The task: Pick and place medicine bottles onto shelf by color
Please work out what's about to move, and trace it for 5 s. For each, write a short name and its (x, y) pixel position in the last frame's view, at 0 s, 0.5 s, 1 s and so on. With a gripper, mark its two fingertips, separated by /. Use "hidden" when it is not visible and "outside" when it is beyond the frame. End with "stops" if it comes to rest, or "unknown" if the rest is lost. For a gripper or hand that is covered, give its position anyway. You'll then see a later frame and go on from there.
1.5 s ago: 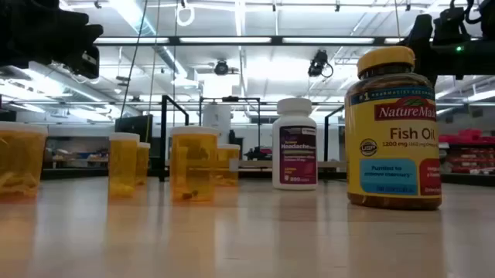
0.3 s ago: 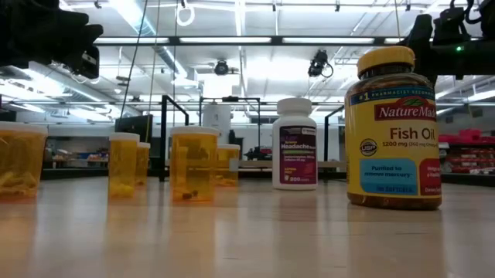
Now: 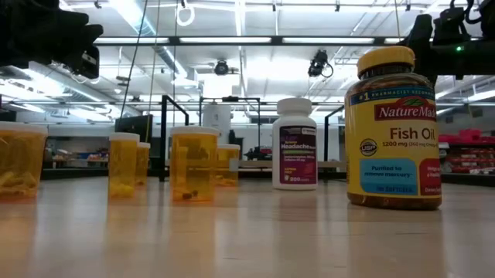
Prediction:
white headache medicine bottle: (295, 144) (295, 144) (295, 144) (295, 144) (295, 144) (295, 144) (295, 144) (295, 144) (294, 143) (293, 140) (292, 127)
robot's right gripper: (373, 56)/(378, 71) (373, 56)/(378, 71) (373, 56)/(378, 71) (372, 56)/(378, 70) (376, 44)/(367, 64) (344, 67)/(341, 82) (314, 97)/(311, 109) (306, 94)/(298, 110) (294, 112)/(285, 122) (296, 135)/(288, 143) (289, 113)/(287, 120)

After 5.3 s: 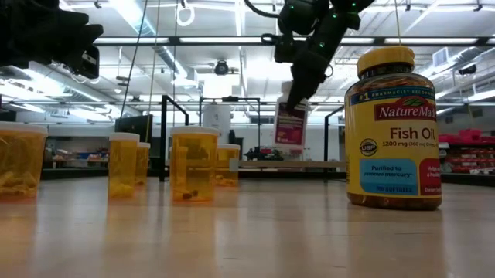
white headache medicine bottle: (292, 117) (300, 116) (298, 131) (305, 137) stops
robot's right gripper: (288, 109)/(290, 114) (294, 113)/(300, 115) (290, 131)/(295, 133) (301, 134)/(306, 136) (302, 135)/(308, 137) (304, 135)/(309, 138) (303, 123)/(307, 126) (298, 104)/(303, 108) (279, 87)/(279, 96) (281, 42)/(275, 70) (328, 35)/(310, 72)

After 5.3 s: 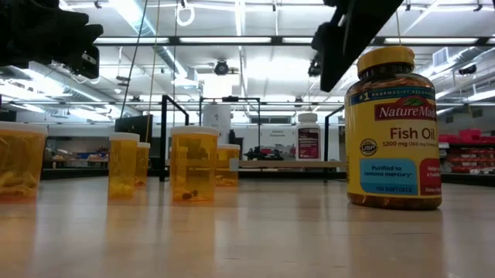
yellow fish oil bottle: (392, 129) (398, 130) (415, 130) (432, 130) (377, 111) (323, 99) (320, 111) (317, 123) (319, 130) stops
robot's right gripper: (350, 63)/(329, 95) (372, 104)/(359, 127) (407, 121)/(383, 141) (416, 122)/(390, 140) (359, 107)/(346, 124) (308, 95)/(305, 105) (302, 106)/(300, 111) (306, 121)/(305, 124) (306, 128)/(307, 131) (306, 129)/(307, 128) (285, 100)/(287, 102)

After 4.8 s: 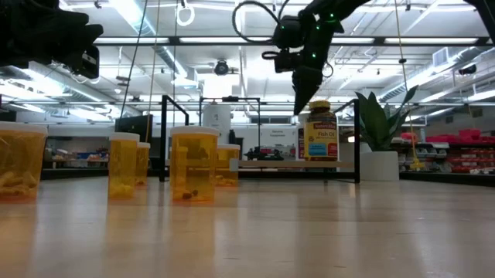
robot's right gripper: (295, 114)/(296, 115) (264, 78)/(267, 86) (231, 49)/(235, 63) (220, 41)/(223, 61) (209, 18)/(212, 43) (191, 46)/(195, 68) (186, 91)/(190, 106) (187, 99)/(190, 108) (207, 132)/(210, 135) (219, 161)/(223, 160) (221, 162)/(225, 161)

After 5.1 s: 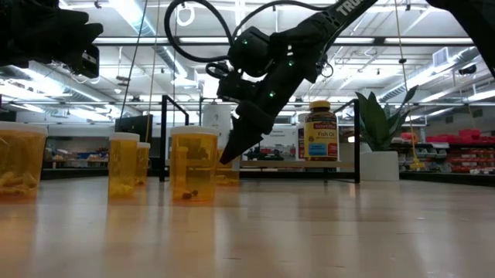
amber pill bottle with label: (227, 164) (230, 144) (251, 109) (255, 119) (259, 128) (263, 138) (267, 148) (267, 148) (268, 148) (270, 148) (272, 148)
robot's right gripper: (222, 162)/(225, 161) (226, 136)/(229, 137) (247, 105)/(253, 106) (251, 112)/(257, 113) (252, 137)/(259, 137) (262, 143)/(269, 142) (263, 144)/(272, 142) (246, 124)/(257, 123) (254, 144)/(265, 140) (260, 144)/(270, 139) (214, 98)/(217, 112)

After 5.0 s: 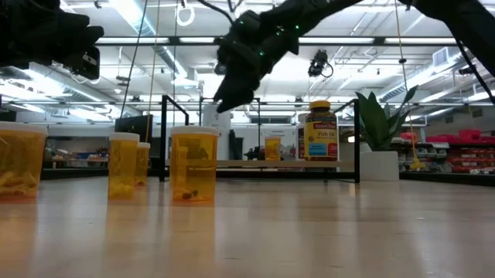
amber bottle with dark pills: (193, 164) (193, 164) (193, 164) (193, 164) (197, 164) (201, 163) (207, 154) (242, 128) (258, 136) (266, 140) (273, 144)
robot's right gripper: (214, 98)/(217, 112) (187, 65)/(181, 88) (191, 91)/(182, 109) (189, 103)/(177, 121) (194, 141)/(185, 147) (185, 137)/(182, 143) (198, 135)/(199, 138) (232, 117)/(238, 117) (247, 127)/(255, 125) (259, 134)/(268, 133) (262, 137)/(272, 134)

